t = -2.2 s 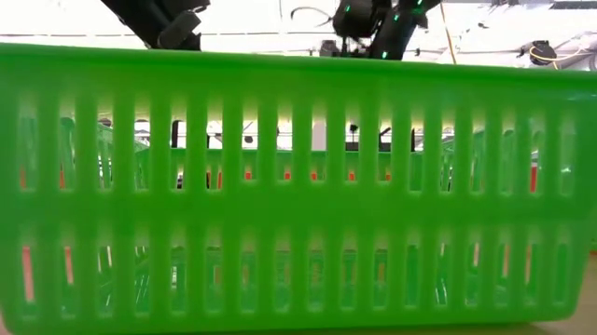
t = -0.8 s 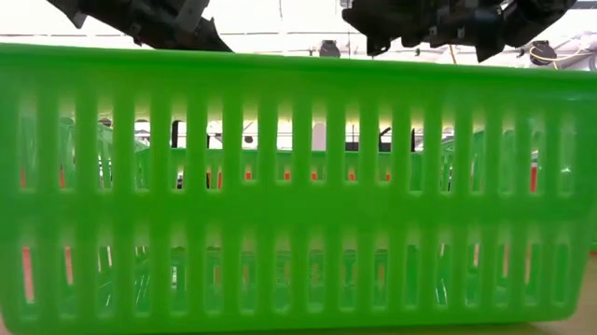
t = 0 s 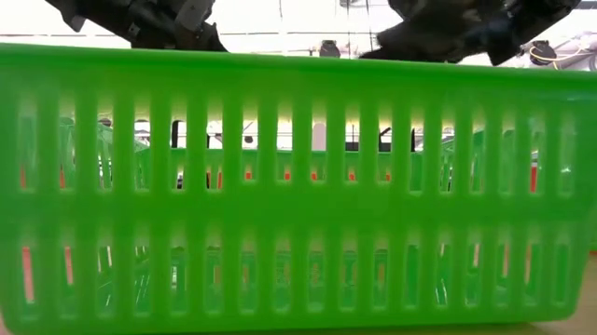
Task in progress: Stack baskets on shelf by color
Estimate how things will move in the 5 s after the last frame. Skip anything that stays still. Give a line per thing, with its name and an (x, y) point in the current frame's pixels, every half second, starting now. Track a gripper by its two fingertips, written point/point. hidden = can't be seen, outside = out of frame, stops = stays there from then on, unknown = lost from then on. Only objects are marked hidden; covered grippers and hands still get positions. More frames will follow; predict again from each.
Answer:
green plastic basket: (595, 197) (595, 197) (595, 197) (595, 192) (594, 186) (592, 181) hidden (293, 29) (294, 105) (294, 151) hidden
robot's left gripper: (242, 84)/(247, 76) (252, 81)/(257, 67) outside outside (211, 9)/outside (211, 10)/outside (212, 24)/(214, 1) (201, 92)/(203, 88) (203, 148)/(207, 153) (214, 141)/(219, 146) (214, 141)/(219, 146)
robot's right gripper: (378, 30)/(361, 52) (538, 43)/(492, 75) outside outside outside outside outside (278, 5)/(278, 5) (272, 119)/(272, 119) (281, 142)/(282, 142) (279, 152)/(279, 152)

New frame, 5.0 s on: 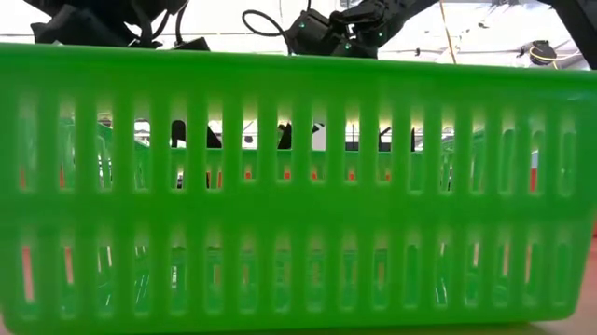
green plastic basket: (295, 190) (295, 190) (295, 190) (295, 190) (289, 189) (274, 186) (259, 184) (256, 166) (272, 125) (345, 42) hidden
robot's left gripper: (214, 141)/(219, 146) (215, 141)/(220, 145) (215, 141)/(220, 145) (214, 140)/(219, 144) (225, 129)/(231, 130) (249, 65)/(254, 58) (236, 78)/(241, 72) (234, 82)/(240, 76) stops
robot's right gripper: (279, 152)/(279, 152) (280, 153)/(281, 153) (274, 148)/(276, 148) (303, 102)/(303, 102) (414, 73)/(406, 75) (502, 89)/(467, 75) (455, 160)/(423, 136) (444, 117)/(414, 88) (424, 189)/(400, 168) outside outside

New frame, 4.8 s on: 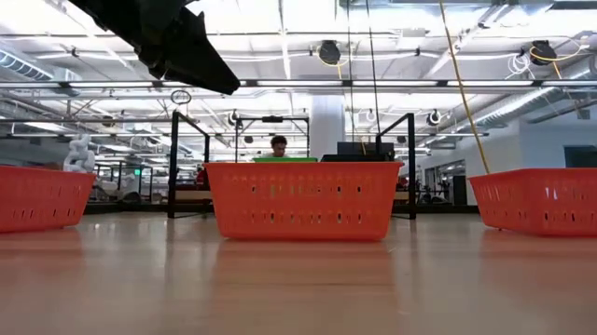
green plastic basket: hidden (283, 0) (283, 60) (283, 113) (284, 131) (285, 133) (290, 137) (288, 165) (291, 172) stops
robot's left gripper: (232, 83)/(237, 77) (218, 67)/(224, 62) (188, 34)/(194, 29) (185, 47)/(193, 45) (183, 53)/(191, 51) stops
robot's right gripper: outside outside (301, 35)/(301, 35) (288, 123)/(288, 123) (295, 132)/(295, 132) (297, 133)/(297, 133) (299, 135)/(300, 135) (299, 153)/(299, 153) (295, 140)/(296, 139) (285, 138)/(287, 138) (294, 155)/(295, 155)

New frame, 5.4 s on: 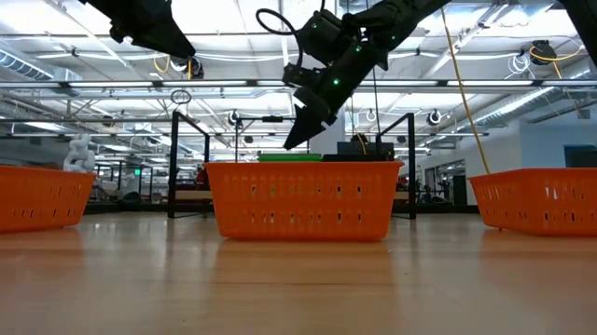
robot's left gripper: (183, 56)/(190, 53) (181, 57)/(188, 55) (151, 59)/(158, 53) (136, 81)/(143, 76) (137, 79)/(144, 75) stops
robot's right gripper: (284, 150)/(286, 150) (283, 84)/(284, 86) (183, 26)/(187, 33) outside outside outside outside outside outside outside outside

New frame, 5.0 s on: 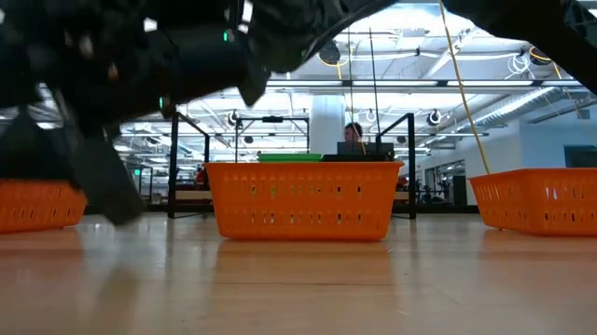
green plastic basket: hidden hidden hidden (96, 65) (261, 51) (292, 115) (289, 135) (290, 144) (289, 167) stops
robot's left gripper: (141, 80)/(148, 76) (141, 80)/(149, 76) (141, 80)/(148, 76) (139, 77)/(145, 72) (142, 70)/(149, 64) (157, 58)/(163, 52) (160, 64)/(167, 59) (160, 64)/(167, 59) (160, 64)/(166, 59) (192, 77)/(198, 72) (221, 59)/(223, 54)
robot's right gripper: outside outside outside outside (303, 31)/(303, 31) (302, 115)/(302, 115) (299, 127)/(299, 127) (304, 133)/(304, 132) (317, 119)/(316, 117) (509, 121)/(485, 121) outside

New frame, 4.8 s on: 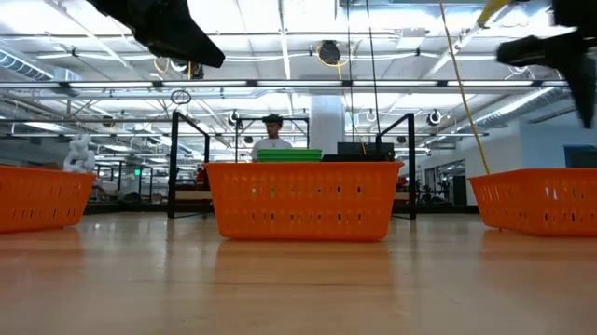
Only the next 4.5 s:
orange plastic basket: (555, 201) (554, 201) (546, 201) (512, 194) (393, 161) (274, 128) (224, 125) (218, 143) (217, 159) (219, 173)
orange plastic basket: (303, 200) (303, 200) (303, 200) (286, 200) (199, 199) (111, 199) (76, 198) stops
robot's left gripper: (218, 59)/(221, 54) (220, 60)/(223, 55) (220, 60)/(223, 55) (219, 61)/(222, 57) (198, 77)/(202, 77) (163, 98)/(166, 104) (149, 107)/(152, 115) (147, 112)/(151, 119) stops
robot's right gripper: outside outside outside (572, 139)/(569, 138) (306, 10)/(306, 10) (220, 72)/(220, 72) (204, 130)/(204, 130) (207, 147)/(207, 146) (208, 150)/(211, 149) (200, 140)/(203, 139)

